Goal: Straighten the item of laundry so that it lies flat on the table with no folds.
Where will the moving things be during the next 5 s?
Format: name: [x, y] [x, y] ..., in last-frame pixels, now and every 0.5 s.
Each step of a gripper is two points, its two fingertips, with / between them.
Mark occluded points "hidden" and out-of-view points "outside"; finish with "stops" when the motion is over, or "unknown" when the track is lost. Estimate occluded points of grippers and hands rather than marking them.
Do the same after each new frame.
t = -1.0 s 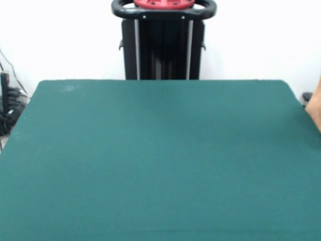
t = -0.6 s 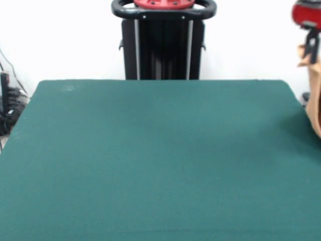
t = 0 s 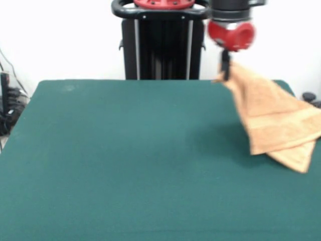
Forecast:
orange towel: [275, 120] [230, 125] [211, 131] [208, 134] stops
gripper: [226, 77]/[226, 77] [159, 85]/[159, 85] [142, 104]/[135, 98] [142, 102]/[133, 96] [152, 96]/[142, 90] [170, 98]/[160, 92] [220, 100]/[206, 94] [256, 100]/[241, 95] [248, 123]/[235, 116] [250, 125]/[238, 119] [267, 118]/[254, 113]

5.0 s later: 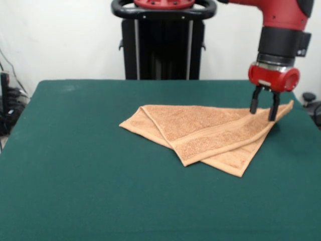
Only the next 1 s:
gripper: [267, 118]/[254, 112] [265, 118]/[252, 112] [255, 127]/[244, 120]

